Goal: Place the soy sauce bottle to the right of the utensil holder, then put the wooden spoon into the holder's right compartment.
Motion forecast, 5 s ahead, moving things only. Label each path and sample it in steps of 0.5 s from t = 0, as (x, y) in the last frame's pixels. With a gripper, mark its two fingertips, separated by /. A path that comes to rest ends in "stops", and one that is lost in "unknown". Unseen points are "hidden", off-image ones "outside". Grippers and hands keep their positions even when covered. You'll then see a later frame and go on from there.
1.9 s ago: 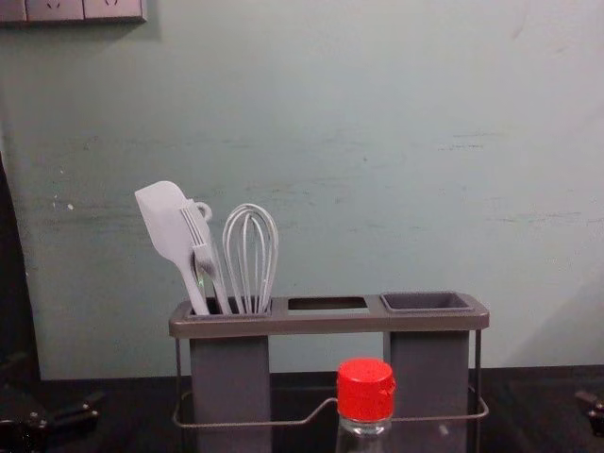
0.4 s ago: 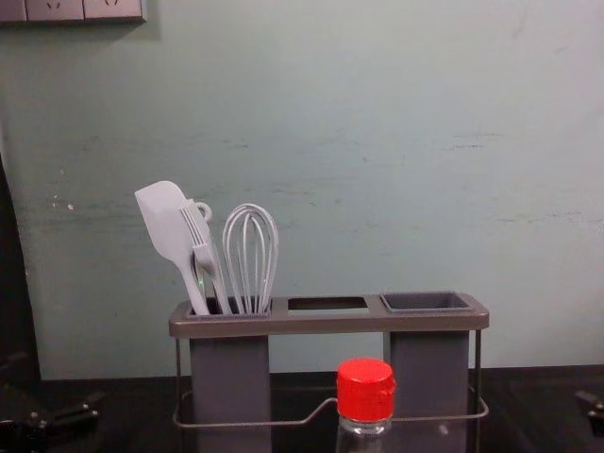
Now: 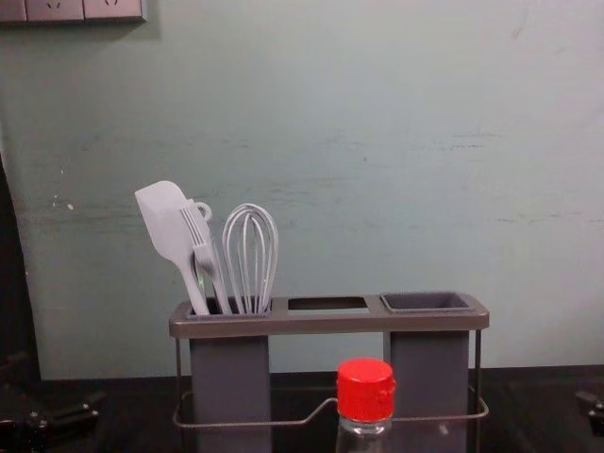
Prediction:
soy sauce bottle with red cap: (364, 439) (364, 439) (364, 439) (364, 439) (364, 439) (364, 439) (364, 438) (362, 434) (408, 391) (540, 371) (591, 380)
robot's right gripper: (584, 403)/outside (574, 415)/outside (562, 429)/outside (504, 442)/(581, 391) (426, 449)/(506, 394) (335, 426)/(416, 370) (308, 403)/(381, 359) (329, 396)/(365, 374) (374, 308)/(405, 293) (537, 274)/(566, 263) (597, 289)/outside

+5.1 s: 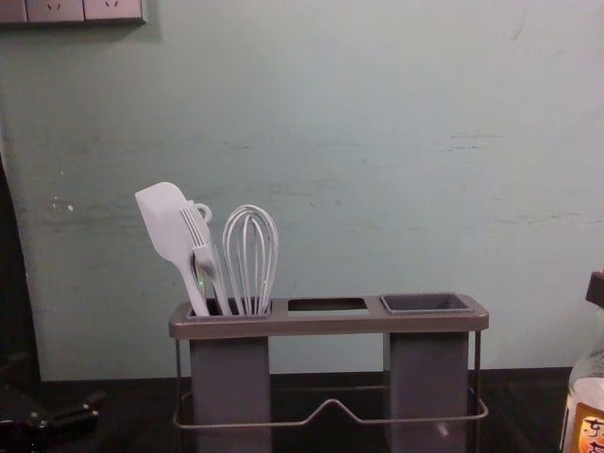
soy sauce bottle with red cap: (596, 382) (572, 371) (542, 373) (525, 374) (515, 375) stops
robot's right gripper: (597, 288)/outside (563, 283)/(586, 278) (531, 286)/(553, 282) (513, 292)/(534, 287) (498, 289)/(541, 275) (492, 280)/(558, 250) (452, 355)/(522, 320) outside/(506, 435) outside/(506, 436) outside outside

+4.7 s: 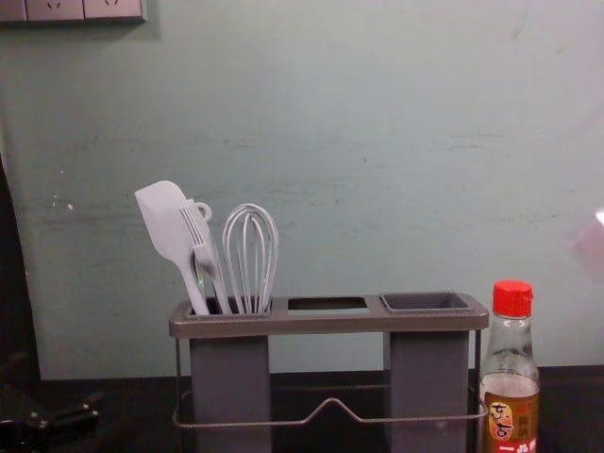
wooden spoon: hidden hidden hidden hidden hidden hidden hidden hidden (585, 354) (590, 337) (595, 316)
robot's right gripper: outside outside outside outside outside outside outside outside/(543, 443) (501, 324)/(573, 292) (524, 257)/(596, 225) (525, 260)/(597, 227)

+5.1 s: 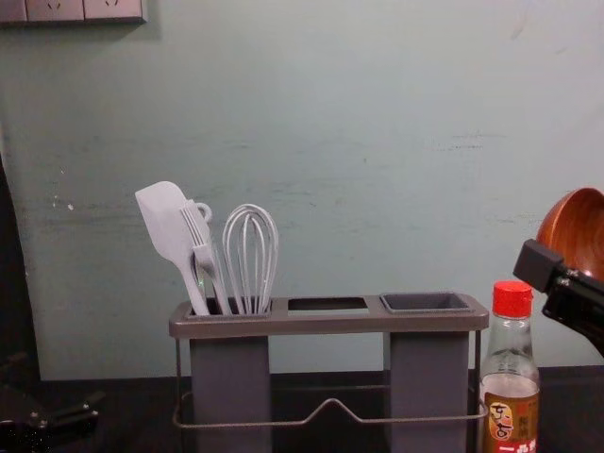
wooden spoon: (596, 311) (568, 280) (539, 248) (494, 184) (469, 143) (437, 136) (417, 165) (417, 214) (419, 267) (421, 288) (420, 305)
robot's right gripper: (525, 260)/(597, 227) (517, 247)/(589, 214) (452, 165)/(518, 132) (412, 101)/(475, 71) (404, 47)/(468, 23) (381, 43)/(441, 23) (367, 76)/(425, 59) (370, 139)/(427, 122) (373, 180)/(428, 162) (375, 207)/(429, 188) (379, 223)/(435, 204)

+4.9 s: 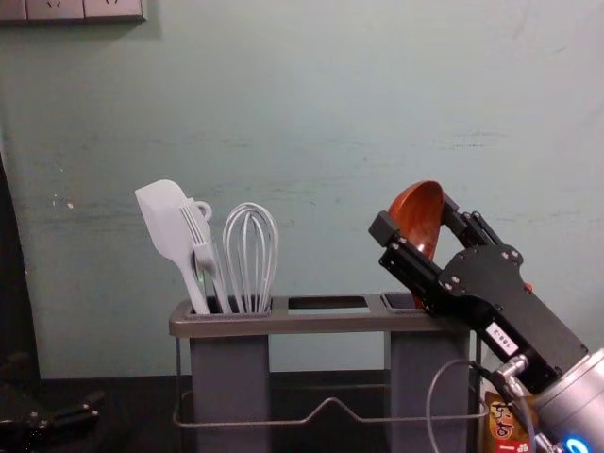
wooden spoon: (422, 304) (414, 311) (406, 318) stops
robot's right gripper: (379, 221)/(433, 202) (386, 176)/(453, 156) (468, 54)/(548, 31) (560, 72)/outside (587, 219)/outside (574, 292)/outside (572, 288)/outside (576, 331)/outside (565, 347)/outside stops

